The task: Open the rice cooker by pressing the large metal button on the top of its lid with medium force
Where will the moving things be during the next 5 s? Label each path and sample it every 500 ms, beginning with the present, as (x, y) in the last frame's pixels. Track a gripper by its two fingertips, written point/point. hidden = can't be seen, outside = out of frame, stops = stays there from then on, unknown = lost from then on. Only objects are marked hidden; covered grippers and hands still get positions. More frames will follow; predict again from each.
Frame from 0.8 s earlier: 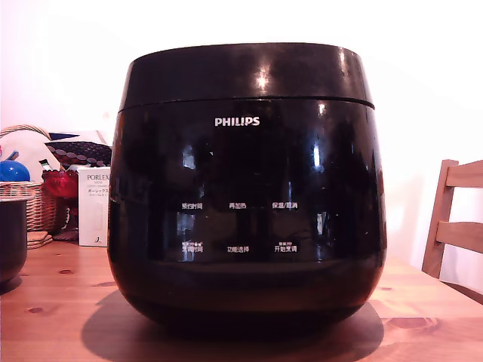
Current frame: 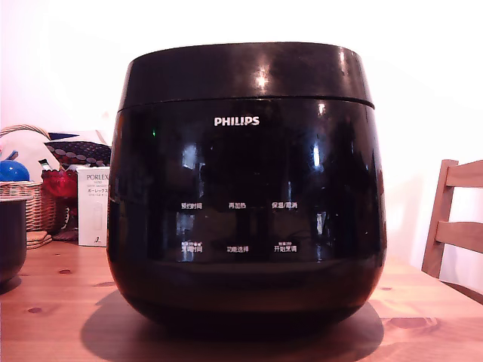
black robot gripper: outside outside outside outside outside (244, 49)/(248, 49) (257, 47)/(260, 48) (272, 43)/(275, 45) (266, 40)/(269, 41) (254, 43)/(257, 44) (246, 46)/(249, 47)

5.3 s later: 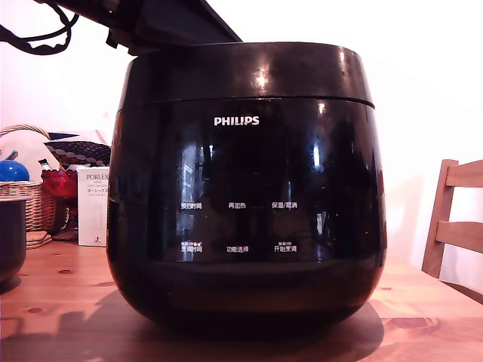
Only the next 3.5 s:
black rice cooker lid: (246, 74) (246, 74) (246, 74) (246, 74) (246, 74) (246, 60) (248, 55) (250, 50)
black robot gripper: (244, 47)/(248, 48) (239, 48)/(242, 49) (237, 49)/(240, 49) (235, 49)/(238, 50) (233, 49)/(236, 50) (236, 17)/(239, 18) outside outside

